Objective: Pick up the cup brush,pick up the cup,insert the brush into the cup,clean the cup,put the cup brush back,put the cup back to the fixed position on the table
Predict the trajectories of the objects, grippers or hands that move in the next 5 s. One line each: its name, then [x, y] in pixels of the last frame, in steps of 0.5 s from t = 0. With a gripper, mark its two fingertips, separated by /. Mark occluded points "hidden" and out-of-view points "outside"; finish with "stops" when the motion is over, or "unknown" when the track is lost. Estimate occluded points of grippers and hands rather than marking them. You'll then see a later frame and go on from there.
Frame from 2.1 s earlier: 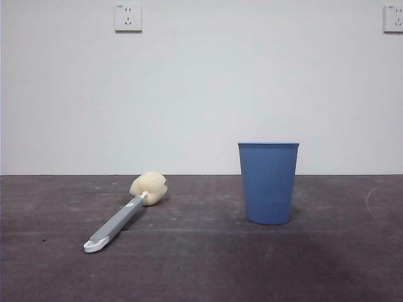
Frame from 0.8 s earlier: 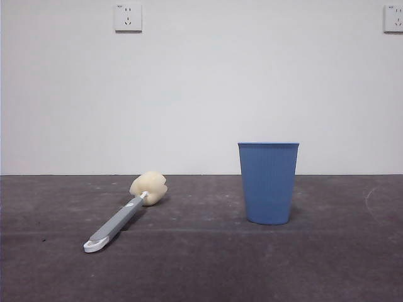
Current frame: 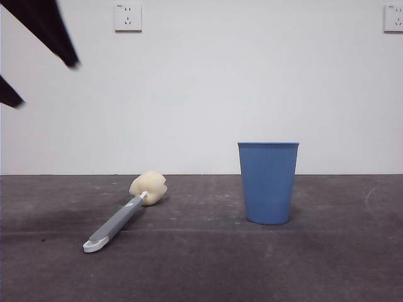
sponge cup brush with gray handle: [128, 209] [128, 209] [128, 209] [128, 209] [128, 209] [129, 184] [129, 180] [131, 179] [144, 146] [121, 83] [82, 25]
left gripper: [21, 105]/[77, 67] [66, 192]/[133, 184] [65, 227]/[137, 227] [72, 231]/[125, 233] [85, 235]/[108, 239] [87, 205]/[106, 210] [88, 199]/[106, 205] [89, 197]/[107, 203] [103, 160]/[122, 165] [67, 94]/[86, 99] [14, 31]/[33, 37]

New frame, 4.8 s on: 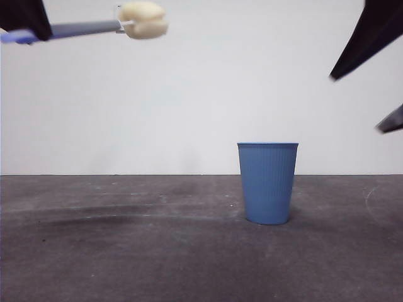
sponge cup brush with gray handle: [88, 26] [76, 23] [77, 24] [74, 37] [85, 72] [108, 104] [148, 145] [132, 162] [94, 138] [119, 162] [84, 136]
blue ribbed plastic cup: [268, 182] [268, 182] [268, 182] [273, 173] [287, 141] [316, 140] [301, 155] [281, 164] [276, 162] [266, 160] [267, 160]
left gripper: [25, 33]/[47, 40] [0, 29]/[18, 35] [0, 30]/[17, 35] outside outside outside [60, 156]/[67, 167] outside outside [5, 172]/[11, 184] outside
right gripper: [332, 78]/[378, 130] [273, 166]/[318, 193] [243, 202]/[287, 212] [253, 199]/[292, 202] [277, 175]/[313, 169] [336, 179]/[344, 164] [338, 196]/[326, 171] [322, 203]/[302, 175] [319, 201]/[298, 173] [308, 201]/[289, 173] [303, 201]/[296, 174]

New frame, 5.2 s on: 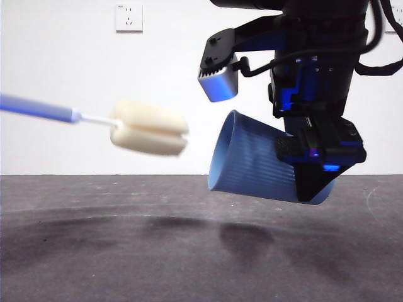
sponge cup brush with gray handle: [57, 115] [82, 136] [107, 190] [114, 204] stops
blue ribbed plastic cup: [269, 160] [262, 47] [257, 7] [265, 26] [263, 82] [263, 151] [272, 179] [274, 182] stops
left gripper: outside [33, 163]/[52, 167] [66, 216]/[85, 218] [75, 231]/[94, 233] [68, 219]/[103, 213] [55, 196]/[119, 176] [44, 148]/[113, 115] [42, 137]/[110, 101] [68, 137]/[127, 82] [104, 97]/[111, 91] [105, 96]/[112, 89]
right gripper: [303, 201]/[302, 176] [250, 71]/[296, 68] [229, 24]/[286, 33] [237, 47]/[292, 55] [240, 107]/[289, 109] [247, 180]/[284, 174] [252, 206]/[288, 200] [251, 224]/[305, 216] [307, 137]/[360, 165] [399, 52]/[402, 82] outside

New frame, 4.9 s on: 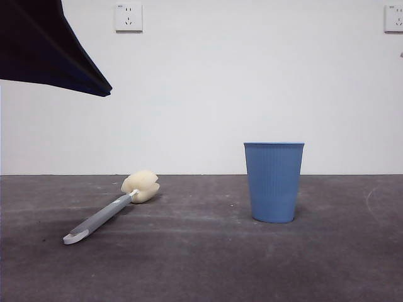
left gripper: [105, 96]/[112, 89] [104, 97]/[110, 91] [81, 56]/[87, 51] [17, 12]/[23, 6] outside outside outside outside outside outside outside

